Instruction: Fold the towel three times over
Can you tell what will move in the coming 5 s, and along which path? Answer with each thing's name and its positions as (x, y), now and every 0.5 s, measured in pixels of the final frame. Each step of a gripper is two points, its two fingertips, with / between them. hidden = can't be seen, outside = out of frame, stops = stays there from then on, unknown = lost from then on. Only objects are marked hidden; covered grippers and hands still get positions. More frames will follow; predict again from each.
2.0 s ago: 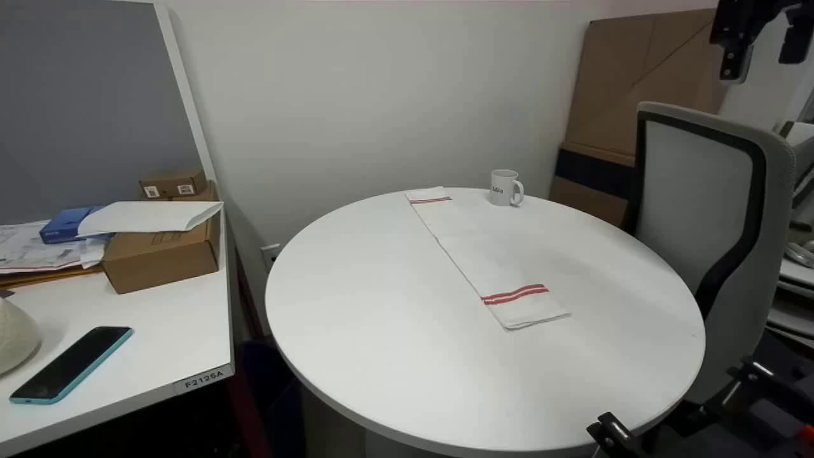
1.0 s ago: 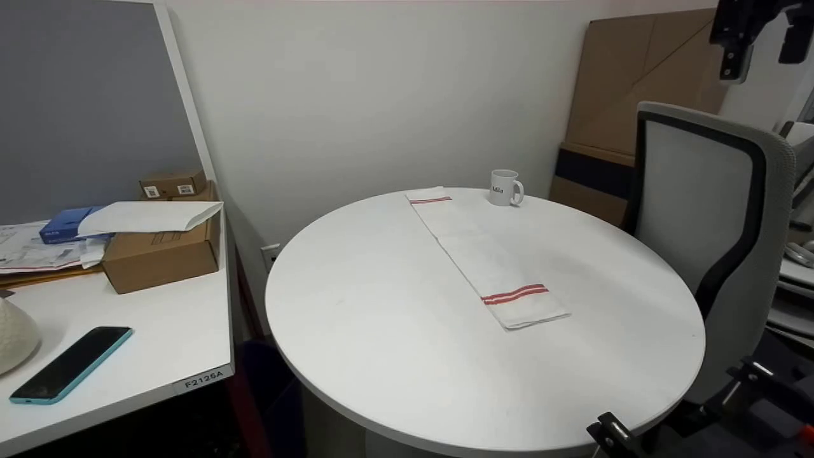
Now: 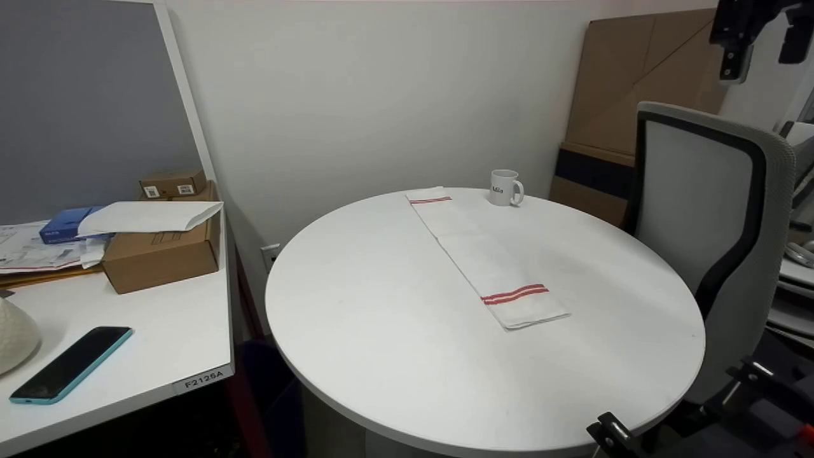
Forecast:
gripper: (789, 61)/(734, 82) (784, 84)/(712, 101) (739, 141)/(658, 142) (681, 174)/(612, 163) (644, 223)/(585, 204) (617, 264)/(564, 242) (591, 290)/(544, 270) (581, 314)/(537, 292) (564, 324)/(530, 306) (549, 312)/(539, 307) (566, 288)/(560, 285)

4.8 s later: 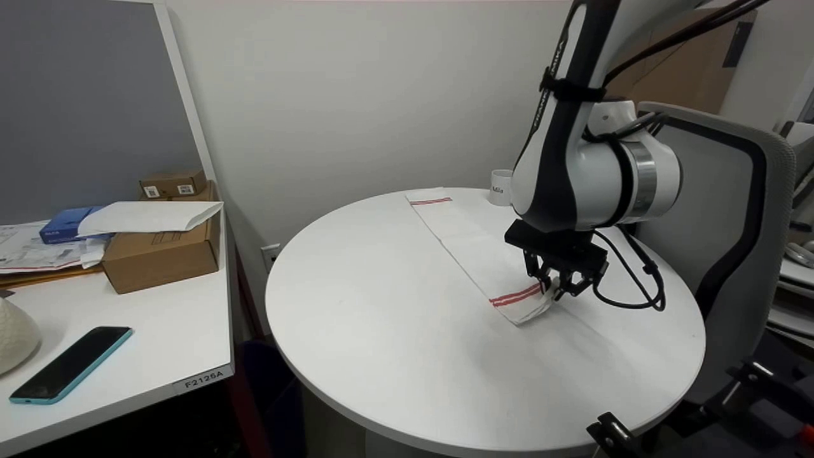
white towel with red stripes: (483, 257) (505, 256) (530, 252) (567, 236) (605, 205) (602, 168) (573, 164) (546, 159) (523, 169) (499, 194) (496, 197)
gripper: (552, 301)/(546, 298) (596, 269)/(590, 266) (627, 227)/(620, 224) (680, 171)/(672, 169) (709, 86)/(700, 84) (659, 34)/(652, 32) (609, 35)/(603, 33) (564, 37)/(558, 36) (519, 44)/(514, 43) (493, 109)/(487, 109) (509, 150)/(503, 151)

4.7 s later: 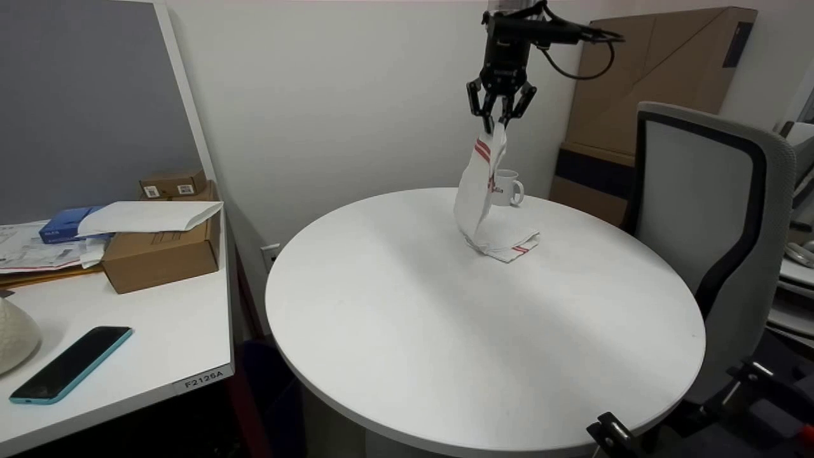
white towel with red stripes: (488, 205) (503, 191) (517, 176) (527, 163) (527, 158) (522, 164) (510, 172) (505, 187) (516, 189) (528, 191) (541, 192)
gripper: (498, 140)/(492, 140) (524, 141)/(519, 142) (553, 105)/(548, 106) (553, 78)/(548, 79) (556, 69)/(552, 70) (541, 84)/(537, 85) (517, 99)/(513, 101) (513, 124)/(509, 125) (535, 135)/(531, 137) (563, 108)/(559, 110) (579, 124)/(575, 126)

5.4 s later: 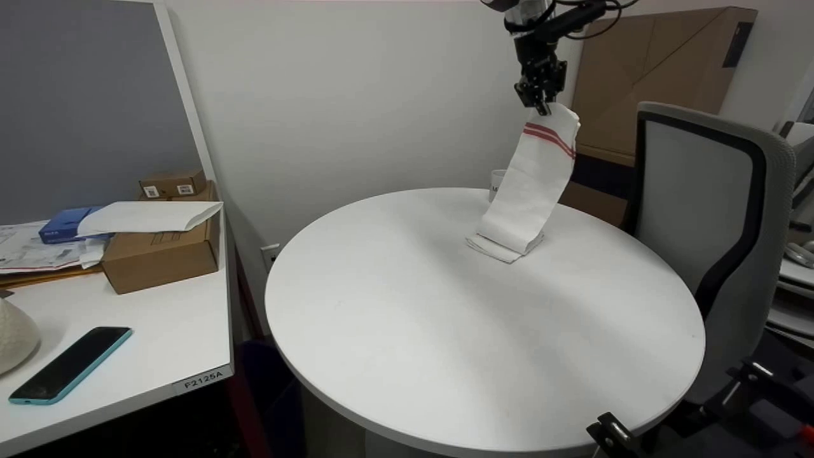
white towel with red stripes: (529, 184) (512, 183) (521, 205) (524, 210) (524, 215) (525, 212) (523, 218) (515, 224) (510, 233) (510, 239) (508, 240)
gripper: (551, 115)/(547, 117) (522, 111)/(519, 113) (545, 152)/(541, 154) (555, 164)/(552, 167) (551, 169)/(547, 172) (554, 162)/(551, 165) (548, 173)/(545, 176) (524, 187)/(522, 190) (502, 208)/(499, 210) (506, 230)/(503, 232) (498, 238)/(495, 240)

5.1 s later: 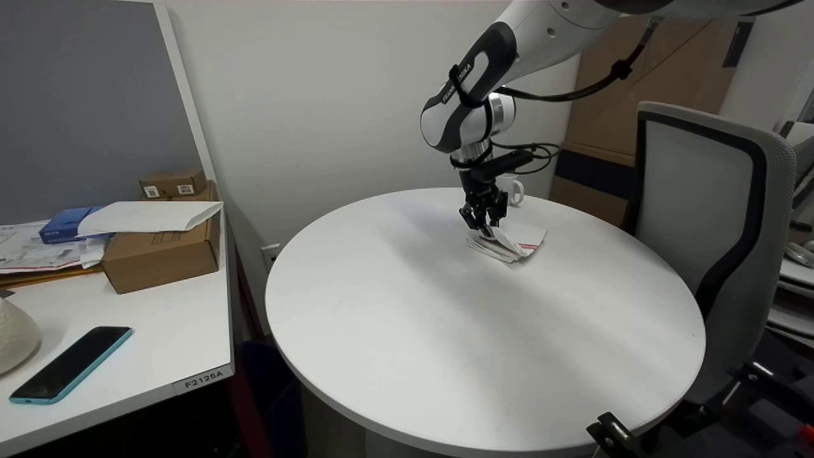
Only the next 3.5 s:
gripper: (496, 238)/(493, 239) (495, 227)/(491, 228) (503, 224)/(485, 230) (514, 210)/(482, 220) (552, 185)/(516, 195) (566, 171)/(527, 181) (577, 177)/(536, 187) (599, 184)/(554, 195)

